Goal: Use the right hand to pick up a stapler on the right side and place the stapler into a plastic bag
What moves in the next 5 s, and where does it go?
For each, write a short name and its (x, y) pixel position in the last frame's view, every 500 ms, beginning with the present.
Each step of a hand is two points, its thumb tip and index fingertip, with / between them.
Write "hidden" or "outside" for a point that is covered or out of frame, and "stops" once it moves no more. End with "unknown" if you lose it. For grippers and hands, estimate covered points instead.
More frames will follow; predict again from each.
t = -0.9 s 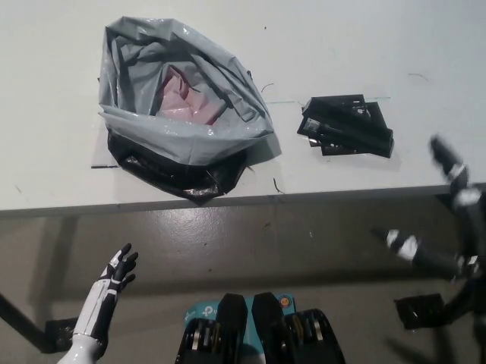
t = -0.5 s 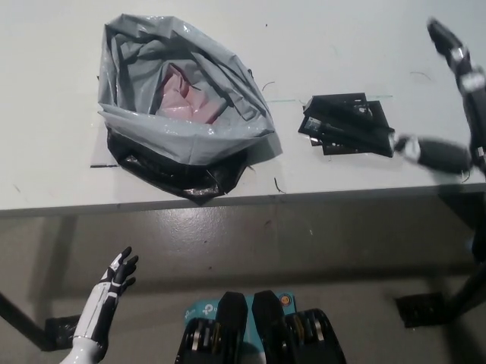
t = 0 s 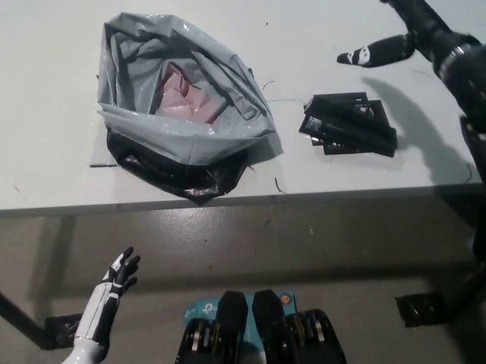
black stapler: (348, 126) (348, 126) (348, 126) (348, 126) (348, 125) (348, 114) (341, 82) (301, 23) (182, 17) (150, 47) (169, 107)
left hand: (126, 263)/(132, 247) (129, 262)/(135, 246) (131, 261)/(137, 245) (132, 260)/(138, 244) (133, 257)/(139, 241) (135, 252)/(141, 236) (137, 250)/(142, 234) (137, 251)/(143, 235) (138, 251)/(144, 236) (145, 253)/(153, 237) (149, 248)/(157, 232)
right hand: (338, 58)/(364, 0) (357, 104)/(360, 43) (342, 143)/(343, 77) (338, 145)/(335, 82) (342, 147)/(341, 94) (342, 123)/(354, 91) (335, 89)/(351, 64) (291, 17)/(315, 2) (167, 14)/(179, 0) (142, 60)/(158, 23) (154, 95)/(151, 35)

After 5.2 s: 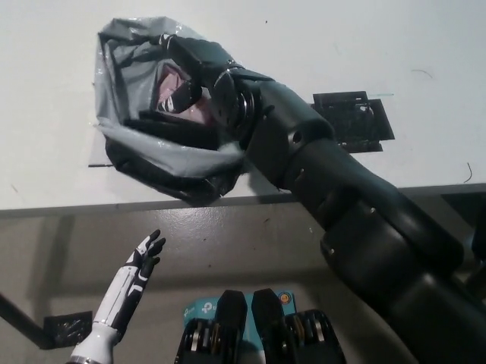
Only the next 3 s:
black stapler: (176, 130) (194, 108) stops
left hand: (151, 246)/(159, 231) (153, 245)/(160, 229) (152, 248)/(161, 233) (151, 253)/(161, 237) (152, 250)/(161, 234) (152, 241)/(161, 224) (152, 233)/(160, 217)
right hand: (159, 108)/(148, 39) (173, 95)/(162, 20) outside (308, 87)/(334, 0) (325, 199)/(348, 107) (340, 288)/(367, 209) (343, 295)/(377, 227)

